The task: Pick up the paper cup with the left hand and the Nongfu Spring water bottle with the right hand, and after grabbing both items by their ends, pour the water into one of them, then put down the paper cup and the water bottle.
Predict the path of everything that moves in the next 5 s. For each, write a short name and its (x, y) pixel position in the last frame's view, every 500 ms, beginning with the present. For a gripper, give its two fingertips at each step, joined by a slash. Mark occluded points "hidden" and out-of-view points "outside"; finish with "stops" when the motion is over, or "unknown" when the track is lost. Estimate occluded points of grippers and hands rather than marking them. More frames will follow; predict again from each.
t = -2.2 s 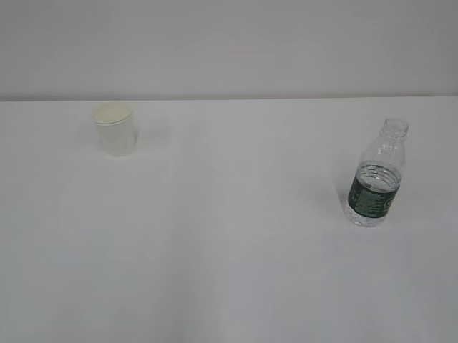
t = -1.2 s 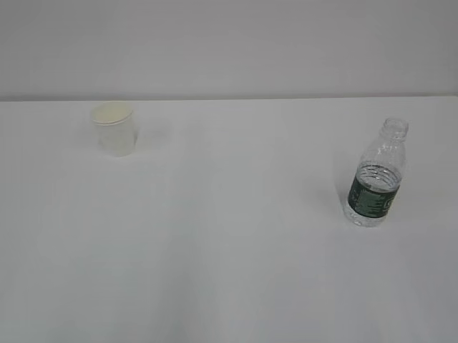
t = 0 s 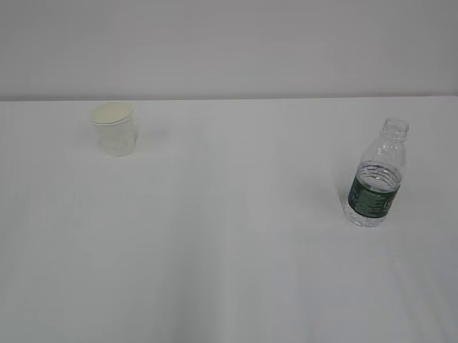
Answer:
robot's left gripper: outside outside outside (20, 82)/(55, 81) (7, 110)/(41, 108) (25, 140)/(58, 139) (61, 161)/(91, 163) (74, 177)/(102, 181) (76, 190)/(105, 193) stops
robot's right gripper: outside outside outside outside outside (430, 157)/outside (404, 225)/(441, 220) (375, 225)/(418, 219) (360, 211)/(400, 206) (346, 198)/(384, 196) (342, 188)/(378, 186)

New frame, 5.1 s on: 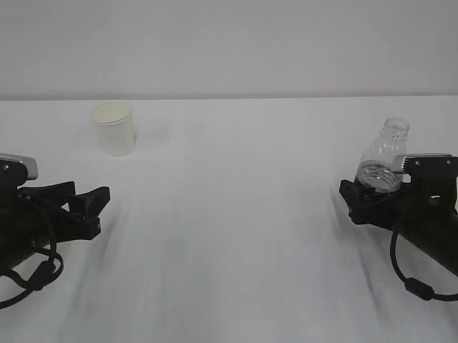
robot's left gripper: (77, 189)/(105, 193) (77, 189)/(105, 193) (78, 190)/(104, 193) (78, 190)/(104, 193) (79, 190)/(105, 193) (79, 190)/(105, 193) (71, 188)/(97, 190) (68, 160)/(111, 160) (89, 159)/(129, 158) (89, 163)/(124, 162) (99, 150)/(127, 149)
robot's right gripper: (342, 188)/(378, 186) (343, 186)/(375, 184) (342, 182)/(374, 180) (343, 182)/(368, 180) (341, 186)/(364, 180) (342, 190)/(366, 183) (348, 194)/(372, 186) (348, 193)/(371, 186) (348, 193)/(371, 186) (349, 183)/(374, 175) (347, 188)/(370, 180)

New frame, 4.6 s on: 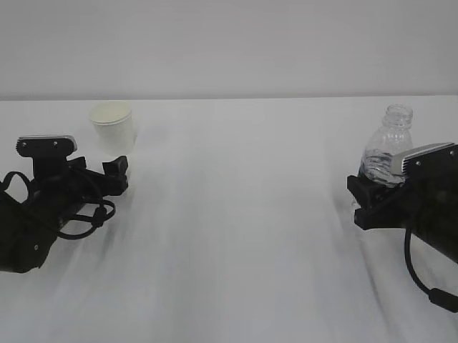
robot's left gripper: (89, 163)/(124, 161) (101, 149)/(129, 149) (101, 144)/(136, 146) (100, 125)/(135, 127) (104, 135)/(137, 137) (107, 121)/(140, 122) (108, 124)/(139, 126) (109, 125)/(140, 126) (111, 123)/(140, 124) (115, 123)/(137, 124) (110, 129)/(132, 130)
robot's right gripper: (349, 182)/(374, 174) (346, 189)/(370, 180) stops

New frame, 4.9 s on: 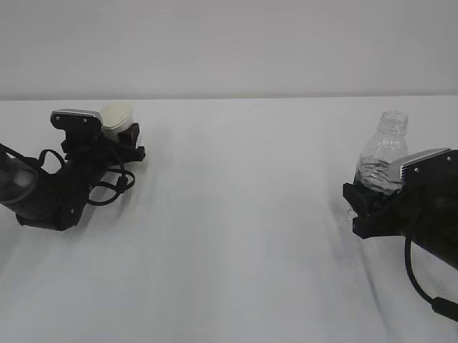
white paper cup: (118, 128) (139, 148) (172, 165) (219, 180) (260, 194) (281, 219) (291, 231) (300, 233) (309, 230) (319, 227) (323, 227)
clear water bottle with green label: (377, 173) (377, 173) (380, 172) (386, 169) (396, 157) (404, 151) (400, 163) (397, 170) (400, 172) (403, 174) (405, 174)
robot's left gripper: (114, 127)/(136, 129) (121, 134)/(143, 142) (166, 169)/(181, 182) (229, 185)/(242, 204) (267, 187)/(281, 209) (288, 218)/(302, 241) (297, 222)/(310, 246) (307, 222)/(318, 249) (311, 214)/(323, 239) (321, 214)/(333, 240) (330, 219)/(341, 247)
robot's right gripper: (344, 190)/(368, 181) (345, 190)/(369, 181) (345, 190)/(368, 181) (345, 195)/(369, 186) (359, 174)/(385, 164) (367, 172)/(393, 161) (366, 187)/(391, 174) (367, 190)/(390, 172) (382, 187)/(404, 165) (386, 188)/(406, 164) (394, 188)/(410, 161)

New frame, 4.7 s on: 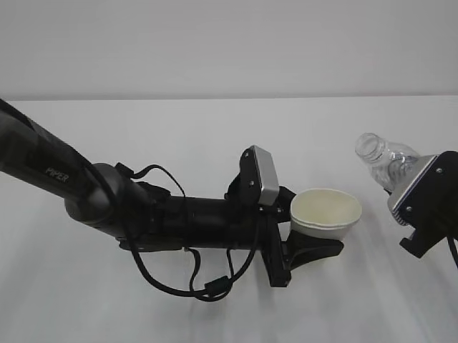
clear water bottle with green label: (404, 174) (405, 174) (407, 173) (407, 172) (406, 171) (405, 171) (404, 172) (404, 170) (405, 168) stops
robot's left gripper: (329, 218)/(341, 246) (330, 219)/(341, 247) (330, 219)/(341, 247) (329, 219)/(341, 247) (329, 219)/(341, 247) (329, 219)/(341, 247) (330, 221)/(342, 248) (330, 222)/(342, 250) (330, 224)/(342, 251) (331, 225)/(342, 253) (332, 228)/(343, 256)
robot's right gripper: (390, 188)/(408, 163) (395, 186)/(410, 159) (399, 182)/(412, 154) (400, 175)/(414, 147) (402, 175)/(413, 146) (402, 175)/(412, 146) (403, 174)/(411, 146) (404, 171)/(412, 142) (403, 167)/(411, 139) (405, 164)/(413, 136) (405, 164)/(413, 136)

